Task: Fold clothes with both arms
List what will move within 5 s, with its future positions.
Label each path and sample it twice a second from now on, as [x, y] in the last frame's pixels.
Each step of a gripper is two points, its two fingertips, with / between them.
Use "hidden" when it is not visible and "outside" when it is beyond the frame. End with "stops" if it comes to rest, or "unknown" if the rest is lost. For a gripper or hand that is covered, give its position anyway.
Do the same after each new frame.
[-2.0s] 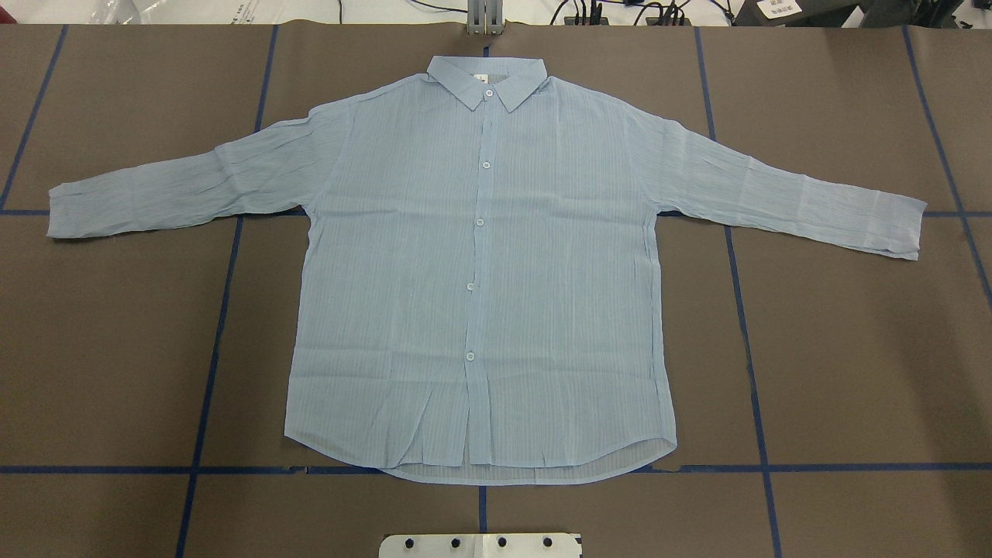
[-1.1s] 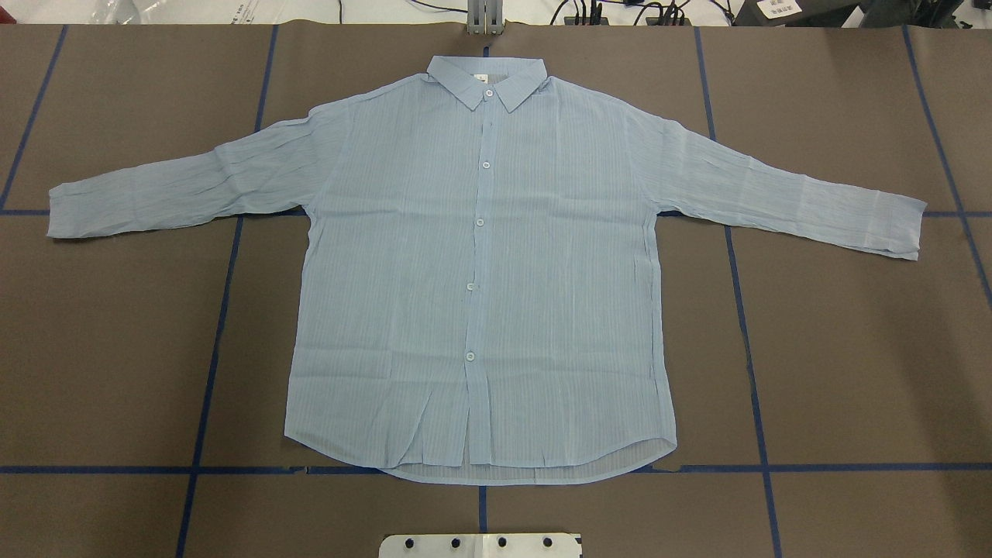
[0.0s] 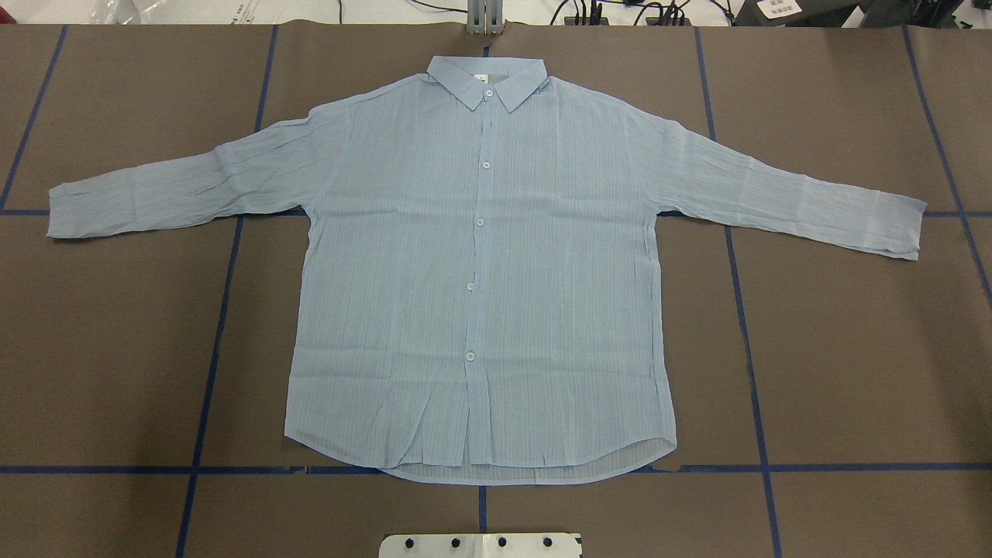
light blue shirt: [484, 263] [484, 263] [484, 263] [484, 263] [484, 263] [483, 263] [482, 263] [481, 263] [473, 265] [462, 268] [452, 270]
robot's right gripper: outside outside [921, 200]/[962, 181] [904, 214]/[943, 194] [905, 220]/[935, 204] [904, 215]/[921, 206] [909, 200]/[909, 200] [851, 149]/[851, 149] [673, 124]/[673, 124] [525, 121]/[525, 121] [454, 122]/[455, 122]

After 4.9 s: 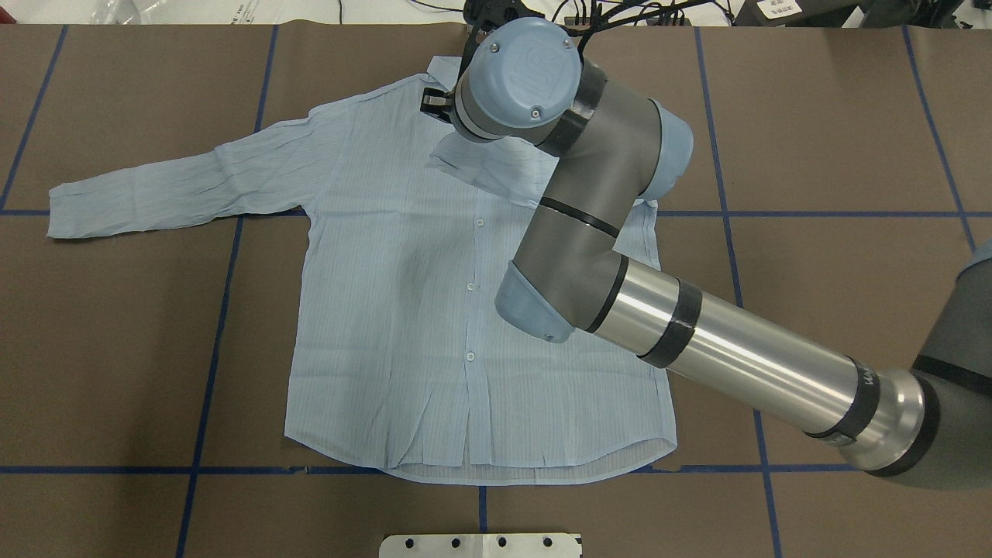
robot's left gripper: outside outside outside outside outside outside outside/[16, 213] [33, 219]/[64, 219] [54, 226]/[83, 226] stops
robot's right gripper: [464, 121]/[464, 122] [424, 124]/[426, 125] [379, 109]/[426, 121] [411, 95]/[472, 110] [588, 95]/[648, 97] [809, 128]/[860, 120] [940, 153]/[989, 142] [948, 156]/outside stops

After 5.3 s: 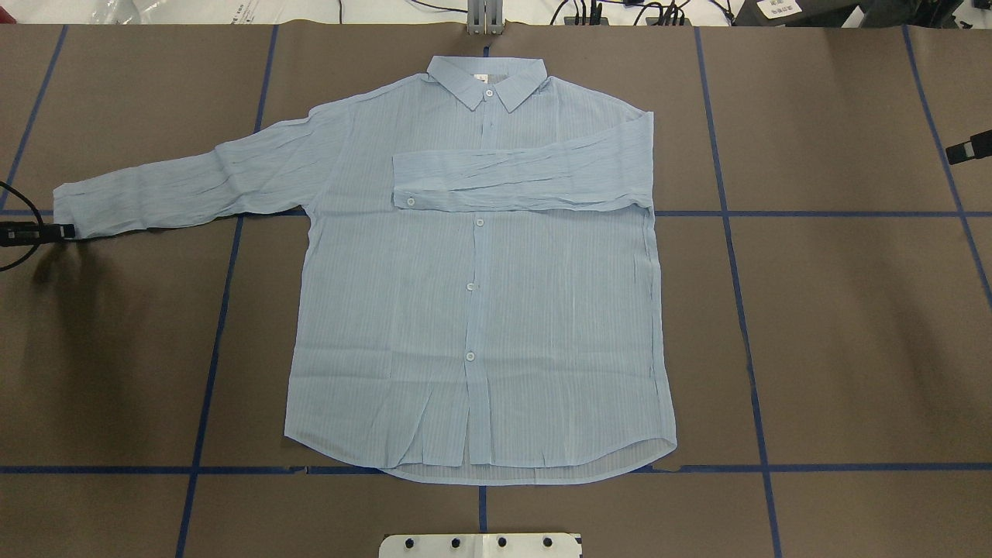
light blue shirt: [449, 270] [453, 270] [459, 270] [468, 271] [475, 272] [480, 274] stops
robot's left gripper: [57, 230]/[77, 230] [79, 224]/[80, 224] [124, 176]/[124, 177] [243, 108]/[243, 108] [406, 97]/[407, 96] [510, 132]/[510, 132] [573, 183]/[574, 183] [561, 198]/[609, 194] [496, 203]/[555, 207] [359, 246]/[416, 260] [242, 303]/[297, 314]
robot's right gripper: [949, 157]/outside [949, 157]/outside [948, 156]/outside [948, 155]/outside [947, 155]/outside [948, 155]/outside [948, 155]/outside [937, 152]/[988, 145] [846, 167]/[898, 169] [750, 258]/[806, 265] [691, 354]/[750, 362]

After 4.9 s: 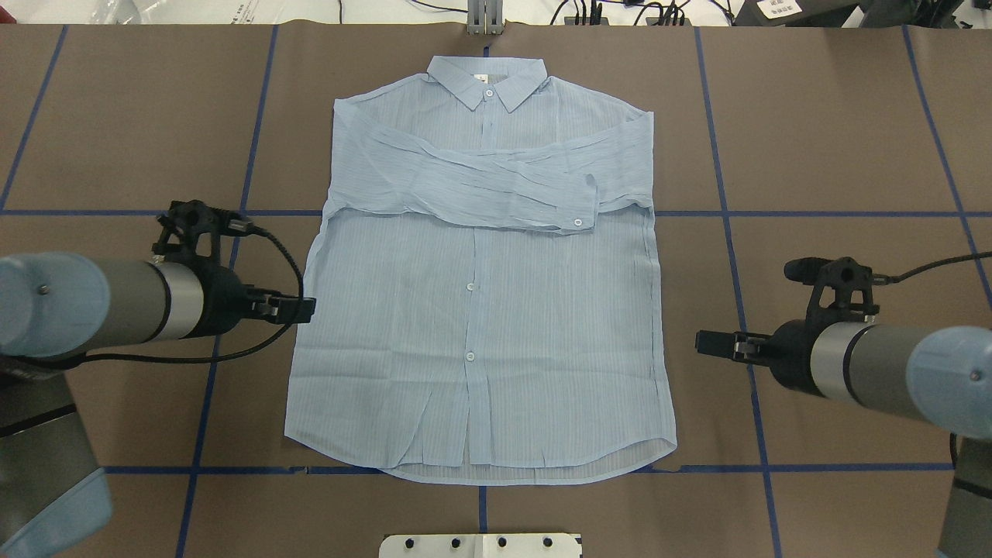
robot's left gripper: [257, 292]/[313, 305] [240, 364]/[296, 367] [269, 399]/[310, 399] [278, 420]/[306, 421] [283, 431]/[306, 433] [297, 434]/[304, 435] [305, 433]/[305, 433] [309, 423]/[309, 423] [314, 408]/[314, 408] stops
robot's right gripper: [698, 339]/[757, 347] [679, 380]/[739, 386] [678, 381]/[738, 387] [677, 382]/[738, 388] [676, 385]/[737, 391] [674, 390]/[735, 395] [672, 394]/[732, 401] [670, 407]/[716, 418] [658, 426]/[691, 434] [651, 440]/[677, 445] [654, 443]/[673, 447]

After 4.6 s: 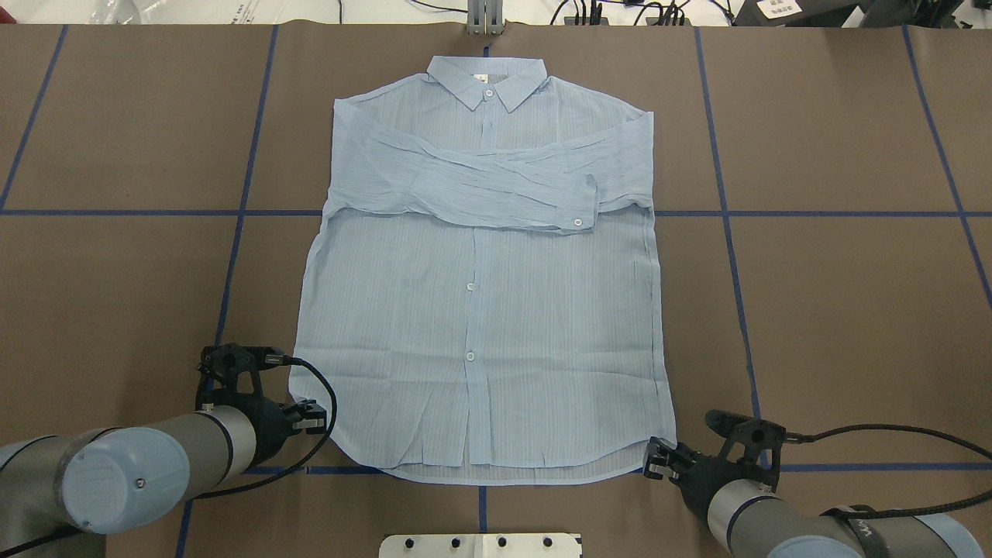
light blue shirt: [484, 277] [484, 277] [483, 308] [483, 343] [482, 377] [483, 344] [484, 296] [484, 284] stops
robot's left gripper: [314, 405]/[314, 405] [312, 405]/[313, 405] [313, 404]/[313, 404] [288, 439]/[288, 439] [225, 515]/[226, 515] [286, 367]/[286, 367] [317, 219]/[317, 219] [322, 176]/[322, 176] [321, 176]/[322, 176] [324, 179]/[329, 179] [300, 198]/[342, 203]
robot's right gripper: [651, 442]/[675, 447] [657, 443]/[671, 446] [668, 437]/[668, 437] [686, 464]/[686, 464] [724, 545]/[724, 545] [688, 418]/[688, 418] [643, 285]/[643, 285] [646, 222]/[646, 222] [651, 214]/[651, 214] [653, 212]/[655, 212] [635, 205]/[676, 212]

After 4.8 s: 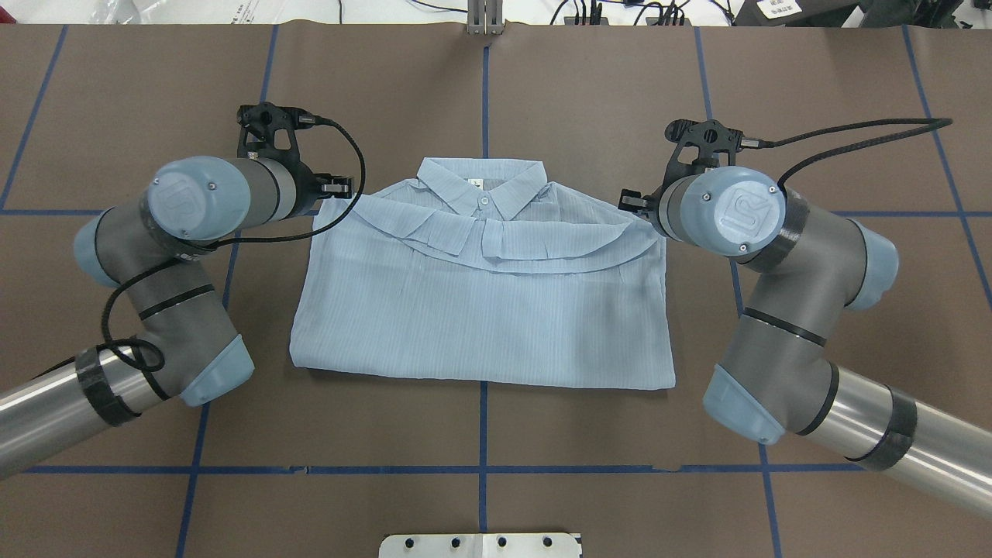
light blue shirt: [484, 282] [484, 282] [484, 282] [484, 282] [478, 284] [472, 285] [463, 285] [428, 267] [400, 223] [398, 214] [397, 214]
robot's left gripper: [319, 181]/[343, 183] [290, 247]/[343, 254] [301, 319]/[355, 323] [283, 333]/[336, 335] [295, 350]/[341, 353] [324, 355]/[327, 356] [281, 321]/[283, 321] [257, 187]/[258, 188] [296, 86]/[298, 86] [282, 84]/[302, 88] [249, 93]/[298, 104]
robot's right gripper: [645, 207]/[665, 212] [626, 203]/[685, 213] [624, 202]/[684, 212] [623, 202]/[683, 212] [624, 202]/[683, 213] [624, 203]/[683, 214] [622, 204]/[681, 215] [614, 208]/[673, 218] [605, 210]/[665, 220] [572, 212]/[632, 225] [504, 188]/[557, 211]

